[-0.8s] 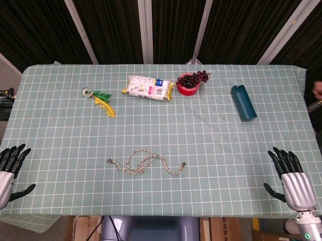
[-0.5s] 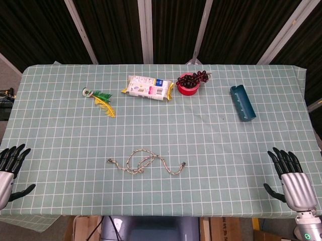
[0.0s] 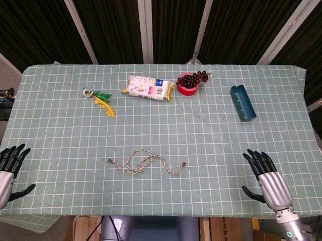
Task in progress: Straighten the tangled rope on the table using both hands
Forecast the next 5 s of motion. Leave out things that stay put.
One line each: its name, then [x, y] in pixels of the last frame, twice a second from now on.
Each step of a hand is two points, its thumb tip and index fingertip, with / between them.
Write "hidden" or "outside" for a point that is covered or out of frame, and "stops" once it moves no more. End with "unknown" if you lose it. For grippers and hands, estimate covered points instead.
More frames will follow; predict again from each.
left robot hand: [35, 185]/[30, 149] [36, 184]/[31, 148] [37, 184]/[33, 148] [38, 183]/[34, 147] [38, 184]/[35, 147] [39, 184]/[36, 148] [39, 183]/[36, 148] [46, 182]/[46, 149] [71, 173]/[74, 153] [96, 167]/[98, 158] [110, 167]/[112, 161]
right robot hand: [242, 187]/[243, 154] [205, 189]/[203, 172] [187, 185]/[186, 173] [177, 179]/[177, 172] [176, 177]/[176, 172] [176, 175]/[176, 173] [176, 175]/[176, 173] [176, 176]/[177, 174] [177, 177]/[177, 174] [179, 176]/[179, 174] [181, 175]/[182, 173]

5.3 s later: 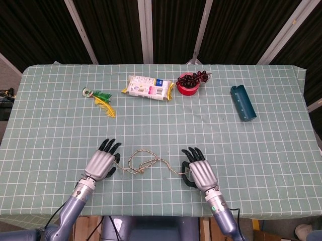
speckled braided rope: [147, 163] [147, 163] [148, 163] [149, 162] [150, 159] [153, 160] [156, 159] [159, 159] [163, 161] [163, 165] [163, 165]
left robot hand: [115, 167]/[117, 163] [118, 167]/[119, 164] [118, 167]/[119, 165] [113, 164]/[114, 162] [95, 156]/[96, 154] [74, 154]/[74, 152] [68, 156]/[68, 154] [69, 159]/[69, 157] [75, 161]/[75, 159] [73, 161]/[79, 145] [61, 171]/[62, 140]
right robot hand: [182, 174]/[183, 172] [183, 173]/[184, 171] [183, 173]/[184, 171] [188, 171]/[188, 169] [206, 163]/[206, 161] [228, 156]/[228, 154] [240, 155]/[242, 153] [247, 157]/[248, 155] [247, 159]/[248, 157] [251, 162]/[250, 137] [257, 163]/[260, 136]

